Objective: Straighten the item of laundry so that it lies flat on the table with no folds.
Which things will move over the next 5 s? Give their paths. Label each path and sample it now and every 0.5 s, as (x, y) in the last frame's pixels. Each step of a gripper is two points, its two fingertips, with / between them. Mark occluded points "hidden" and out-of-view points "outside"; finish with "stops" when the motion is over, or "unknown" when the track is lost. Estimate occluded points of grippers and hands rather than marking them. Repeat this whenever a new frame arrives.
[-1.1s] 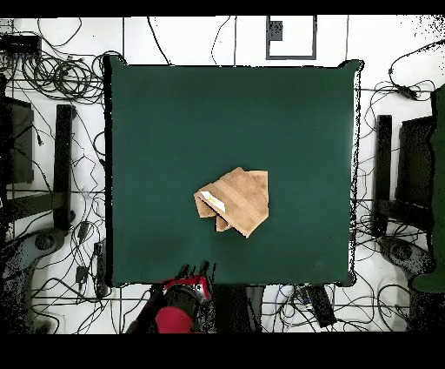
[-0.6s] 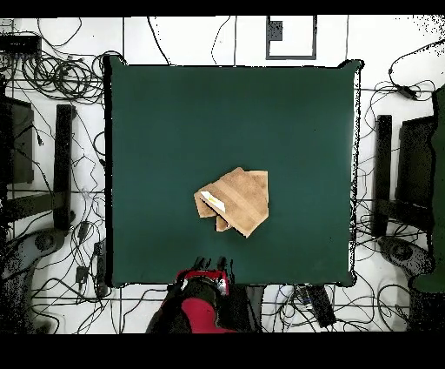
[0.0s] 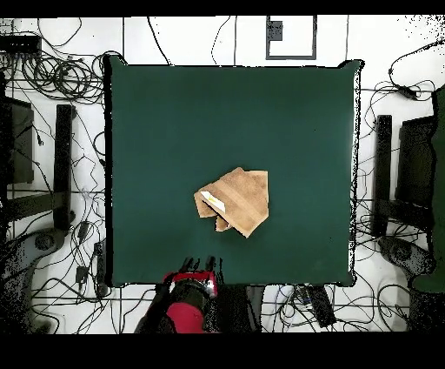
gripper: (195, 256)/(211, 256) (186, 263)/(201, 262) (189, 271)/(204, 269) (194, 280)/(207, 278) (191, 277)/(203, 275) (192, 275)/(203, 273) (199, 277)/(211, 276) (203, 277)/(214, 275) (205, 275)/(216, 273) (207, 272)/(218, 270) (211, 270)/(221, 268)

